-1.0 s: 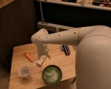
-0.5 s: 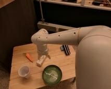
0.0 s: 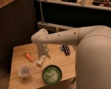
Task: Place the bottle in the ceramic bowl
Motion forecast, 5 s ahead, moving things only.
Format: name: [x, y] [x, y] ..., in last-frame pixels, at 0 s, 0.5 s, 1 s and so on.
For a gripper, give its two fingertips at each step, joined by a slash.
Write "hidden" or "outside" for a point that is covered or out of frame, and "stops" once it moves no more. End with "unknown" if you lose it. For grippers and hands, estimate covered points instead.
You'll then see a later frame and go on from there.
robot's right gripper: [39, 58]/[50, 57] [39, 58]/[50, 57] [39, 58]/[50, 57] [39, 54]/[50, 54] [40, 53]/[50, 54] [38, 54]/[50, 55] [40, 54]/[51, 56] [40, 53]/[51, 55] [39, 54]/[49, 56] [39, 55]/[48, 57] [43, 58]/[46, 58]

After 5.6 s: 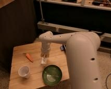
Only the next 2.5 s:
small white labeled bottle: [44, 58] [46, 60] [48, 62] [51, 72] [53, 77] [53, 76]
robot's right gripper: [45, 56]/[46, 56] [43, 54]/[44, 54] [46, 58]/[47, 57] [49, 69]/[50, 69] [49, 77]/[55, 74] [45, 74]/[56, 68]

